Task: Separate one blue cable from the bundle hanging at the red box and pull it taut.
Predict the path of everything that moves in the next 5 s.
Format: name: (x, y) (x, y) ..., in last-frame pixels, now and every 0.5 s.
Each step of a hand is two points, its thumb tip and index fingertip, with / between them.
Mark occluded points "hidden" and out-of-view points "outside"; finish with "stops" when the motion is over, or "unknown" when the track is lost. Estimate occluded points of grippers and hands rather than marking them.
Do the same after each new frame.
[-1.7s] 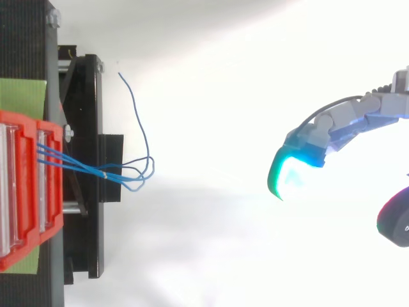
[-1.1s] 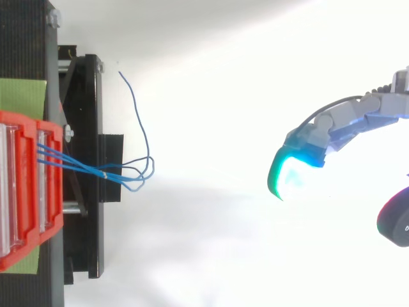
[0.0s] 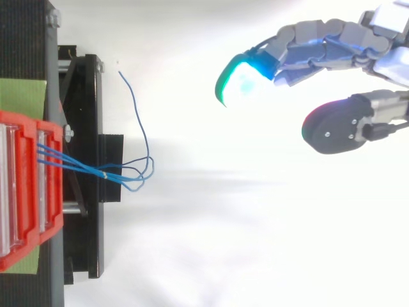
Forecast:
blue cable bundle: (112, 164) (112, 164) (111, 164) (109, 168) (104, 175) (103, 177) (106, 177) (110, 175) (109, 167) (107, 162) (107, 170)
five-fingered robot hand: (303, 133)/(226, 104) (234, 160)/(174, 134) (164, 187)/(122, 164) (136, 206)/(96, 190) (135, 223)/(89, 211) (132, 225)/(98, 221) (128, 224)/(108, 227) (127, 215)/(111, 227) (129, 189)/(116, 208) (130, 182)/(117, 195) (128, 203)/(113, 206)

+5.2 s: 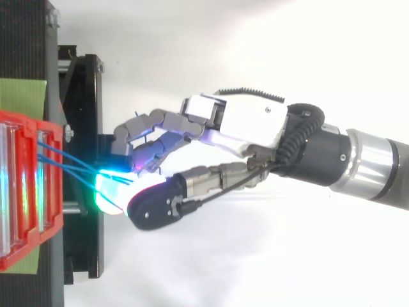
blue cable bundle: (107, 175) (105, 189) (105, 184) (106, 183) (107, 174) (106, 160) (105, 150) (105, 148) (106, 154) (107, 158) (107, 159)
five-fingered robot hand: (127, 216)/(111, 213) (119, 239)/(106, 237) (114, 217)/(107, 230) (125, 247)/(109, 226) (123, 201)/(113, 210) (120, 184)/(116, 189) (123, 162)/(118, 176) (121, 162)/(119, 173) (122, 174)/(120, 175) (128, 183)/(120, 177) (132, 188)/(121, 177)

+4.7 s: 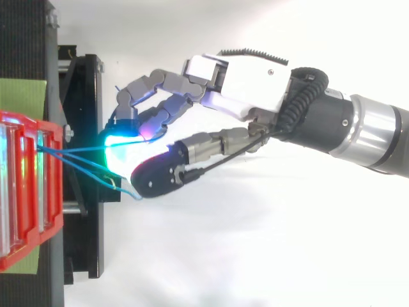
blue cable bundle: (107, 159) (107, 159) (107, 159) (115, 165) (111, 164) (116, 167) (114, 169) stops
five-fingered robot hand: (131, 185)/(121, 178) (133, 190)/(122, 176) (134, 195)/(123, 175) (139, 155)/(140, 183) (152, 172)/(148, 178) (153, 183)/(146, 181) (151, 198)/(145, 188) (148, 210)/(144, 197) (144, 205)/(142, 201) (142, 201)/(143, 199) (142, 202)/(144, 200)

